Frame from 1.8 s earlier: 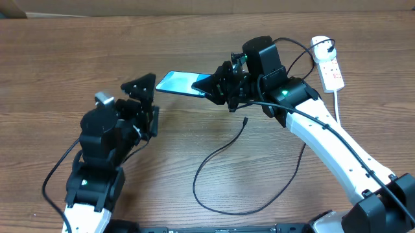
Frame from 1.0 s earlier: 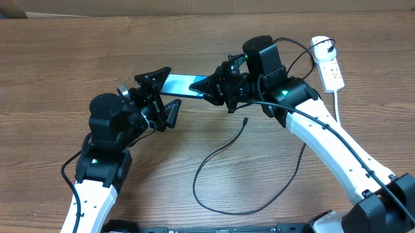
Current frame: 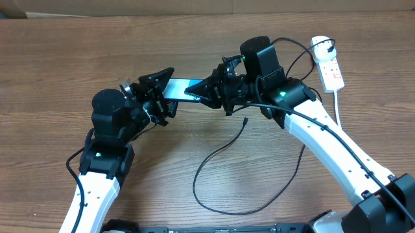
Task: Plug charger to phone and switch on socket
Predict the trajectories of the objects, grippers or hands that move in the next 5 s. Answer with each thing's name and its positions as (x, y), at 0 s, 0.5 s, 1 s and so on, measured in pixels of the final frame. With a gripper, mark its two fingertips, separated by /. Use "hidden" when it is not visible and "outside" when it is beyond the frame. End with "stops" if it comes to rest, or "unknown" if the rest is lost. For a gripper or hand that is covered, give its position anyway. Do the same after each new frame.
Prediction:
robot's left gripper: (179, 89)/(173, 73) (179, 89)/(174, 74) (179, 88)/(175, 76) (180, 87)/(177, 78) (181, 87)/(179, 80) (182, 88)/(180, 82) stops
robot's right gripper: (188, 95)/(188, 95) (187, 97)/(187, 98) (186, 97)/(187, 97) (186, 93)/(186, 94) (187, 92)/(188, 93) (188, 92)/(188, 93) (189, 91)/(190, 92) (190, 90)/(190, 91) (190, 88)/(191, 91) (193, 88)/(194, 90) (195, 86)/(196, 88)

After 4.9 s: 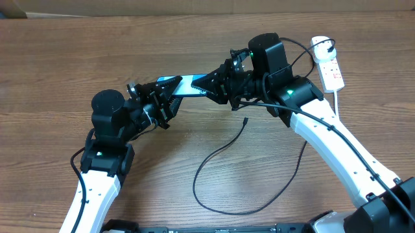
blue-screen smartphone: (181, 86) (178, 84) (166, 85) (164, 93) (166, 86) (158, 65) (150, 44) (146, 63) (142, 82) (182, 71) (187, 61)
robot's left gripper: (184, 89)/(181, 81) (183, 86)/(183, 86) (177, 84)/(177, 84) (159, 92)/(159, 91) (187, 106)/(187, 106) (186, 87)/(186, 87) (151, 51)/(151, 51) (111, 90)/(112, 90) (142, 89)/(142, 89) (182, 73)/(182, 73) (187, 62)/(187, 62)
robot's right gripper: (195, 86)/(196, 88) (195, 85)/(196, 87) (189, 74)/(203, 98) (221, 93)/(245, 113) (253, 101)/(281, 118) (256, 103)/(285, 120) (256, 101)/(284, 119) (254, 99)/(282, 117) (255, 104)/(284, 121) (256, 109)/(287, 123) (268, 105)/(296, 118)

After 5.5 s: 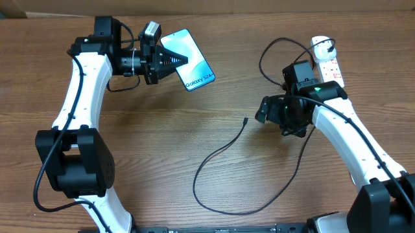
blue-screen smartphone: (187, 60) (187, 60) (181, 76) (176, 87) (173, 95) (183, 96) (190, 96) (192, 96) stops
robot's left gripper: (187, 61)/(187, 61) (187, 61)/(187, 61) (182, 76)/(182, 76) (179, 101)/(179, 101) (173, 103)/(173, 103) (185, 100)/(185, 99) (190, 99)/(190, 99) (192, 99)/(192, 99) stops
robot's right gripper: (258, 118)/(284, 128) (256, 117)/(281, 127) (255, 116)/(282, 127) (254, 115)/(282, 126) (248, 113)/(274, 123) (250, 120)/(264, 128) (246, 124)/(258, 131) (239, 122)/(252, 130) (233, 122)/(253, 135) stops

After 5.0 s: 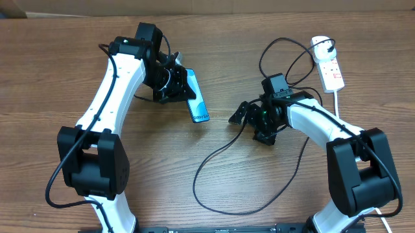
robot's right gripper: (231, 122)/(253, 138) (231, 120)/(253, 136) (231, 120)/(252, 135) (235, 111)/(259, 125) (244, 106)/(269, 120) (244, 106)/(268, 119) (247, 107)/(266, 118) (246, 111)/(264, 121) (245, 110)/(263, 120) (237, 112)/(257, 121) (237, 112)/(257, 121)

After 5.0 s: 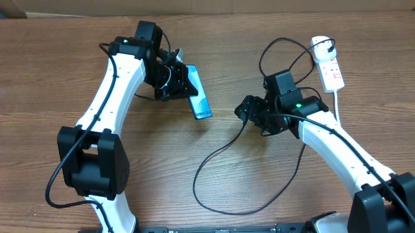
robot's right gripper: (237, 112)/(257, 121) (239, 112)/(257, 120) (239, 114)/(256, 122) (239, 123)/(256, 132) (235, 124)/(252, 133) (238, 125)/(250, 132) (237, 125)/(249, 131) (238, 126)/(248, 132) (241, 128)/(253, 133) stops

